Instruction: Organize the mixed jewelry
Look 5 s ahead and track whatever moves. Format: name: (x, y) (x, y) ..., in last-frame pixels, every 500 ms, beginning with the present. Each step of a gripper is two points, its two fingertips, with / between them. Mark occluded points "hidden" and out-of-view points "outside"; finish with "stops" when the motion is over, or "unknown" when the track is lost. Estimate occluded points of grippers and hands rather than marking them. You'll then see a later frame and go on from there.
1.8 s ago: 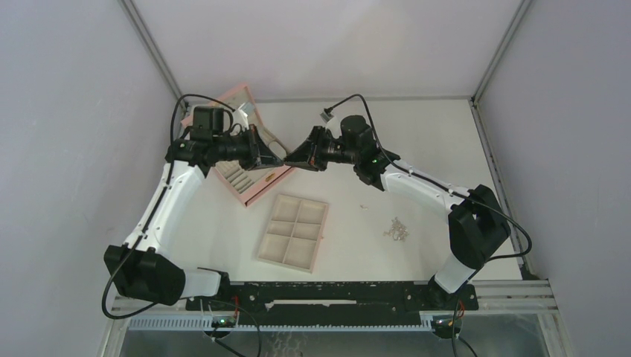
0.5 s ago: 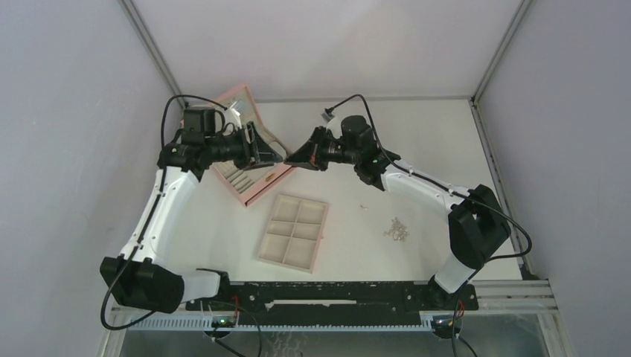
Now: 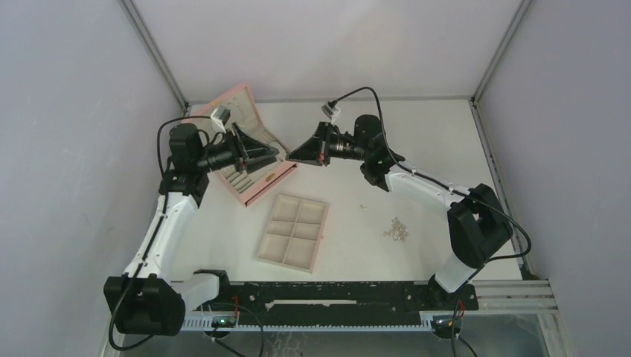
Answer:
small earring: (286, 158) (284, 155) (283, 156) (282, 155) (282, 155) (282, 155) (278, 154) (270, 151) hidden hidden hidden
robot's left gripper: (276, 157)/(278, 150) (278, 157)/(278, 153) (280, 157)/(280, 156) (280, 157)/(280, 154) (280, 157)/(280, 156) (280, 156)/(280, 156) (279, 156)/(279, 156) (274, 154)/(274, 154) (241, 160)/(241, 160) stops
robot's right gripper: (287, 157)/(287, 157) (284, 154)/(284, 154) (282, 154)/(282, 154) (282, 154)/(282, 154) (282, 152)/(282, 152) (282, 152)/(282, 152) (282, 153)/(282, 154) (292, 148)/(297, 153) (320, 150)/(332, 154) (324, 157)/(337, 161) (326, 160)/(338, 164)

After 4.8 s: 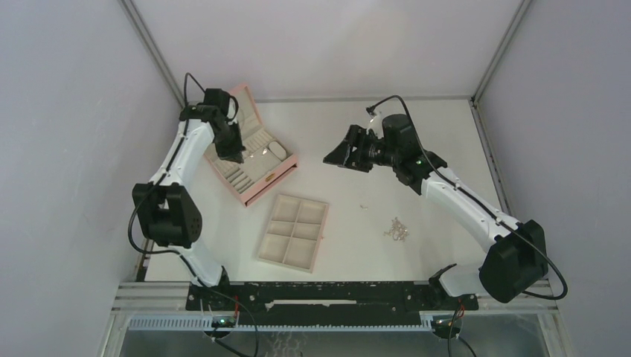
robot's left gripper: (242, 161)/(242, 161) (246, 162)/(246, 162) (248, 165)/(248, 165) (249, 168)/(249, 168) (250, 170)/(250, 170) (251, 171)/(251, 171) (250, 172)/(250, 172) (249, 173)/(249, 173) (252, 171)/(252, 171) (251, 170)/(251, 170) (250, 163)/(250, 163)

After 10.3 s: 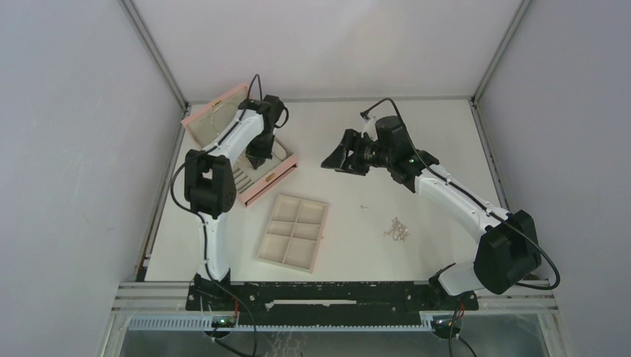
robot's left gripper: (256, 167)/(256, 167) (252, 158)/(253, 158) (252, 158)/(252, 158) (252, 163)/(252, 163) (251, 166)/(251, 166) (251, 168)/(251, 168) (243, 151)/(246, 152) (281, 171)/(286, 171) stops
robot's right gripper: (323, 164)/(335, 168) (321, 165)/(334, 169) (321, 165)/(334, 169) (321, 165)/(334, 169) (321, 165)/(334, 169) (321, 165)/(334, 169) (330, 164)/(344, 168) (369, 197)/(387, 200) (355, 205)/(365, 204) stops

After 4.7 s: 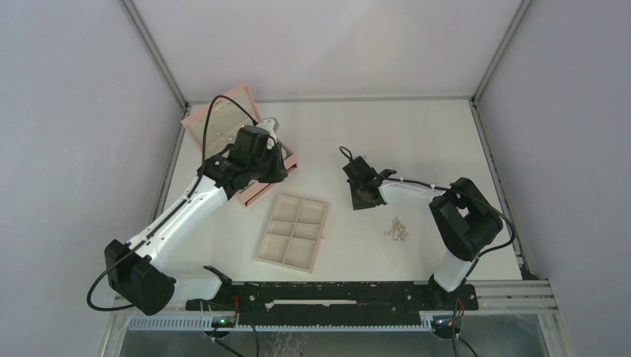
small earring: hidden hidden (363, 206) (363, 206) (363, 206) (363, 206) (360, 197) (350, 172) (331, 171) (320, 175) (320, 177)
robot's left gripper: (282, 173)/(286, 173) (282, 173)/(286, 173) (281, 173)/(286, 173) (280, 172)/(285, 172) (280, 172)/(285, 172) (280, 172)/(285, 172) (275, 172)/(279, 172) (264, 167)/(268, 166) (247, 167)/(251, 165) (226, 183)/(229, 180) (228, 182)/(229, 181)
robot's right gripper: (357, 206)/(361, 205) (357, 205)/(361, 205) (358, 203)/(361, 203) (357, 201)/(359, 201) (358, 203)/(359, 202) (359, 202)/(359, 202) (360, 193)/(360, 193) (349, 165)/(349, 165) (324, 169)/(324, 169) (318, 169)/(318, 169) (318, 170)/(318, 170)

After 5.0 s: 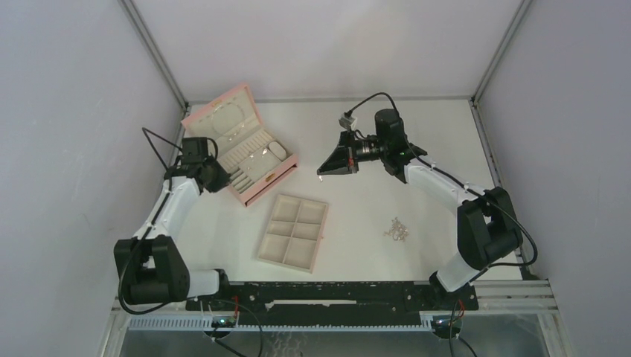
pink jewelry box: (242, 145) (242, 145) (242, 144) (255, 142) (308, 145) (318, 147) stops
beige compartment tray: (293, 233) (293, 233) (293, 233) (294, 234) (299, 241) (301, 244) stops
small earring: (251, 155) (251, 155) (252, 154) (265, 153) (312, 159) (321, 163) (325, 166) stops
small earring: (320, 178) (320, 180) (320, 180) (323, 179) (339, 173) (341, 174) (340, 175) (332, 178) stops
robot's left gripper: (227, 182)/(229, 181) (226, 183)/(229, 180) (231, 187)/(232, 185) (244, 179)/(245, 178) (283, 177)/(284, 177) (289, 168)/(294, 167) (267, 149)/(272, 147) stops
robot's right gripper: (318, 171)/(318, 171) (319, 174)/(319, 174) (318, 174)/(318, 174) (319, 175)/(319, 175) (338, 168)/(338, 168) (340, 168)/(340, 168) (339, 171)/(339, 171) (331, 173)/(331, 173) stops

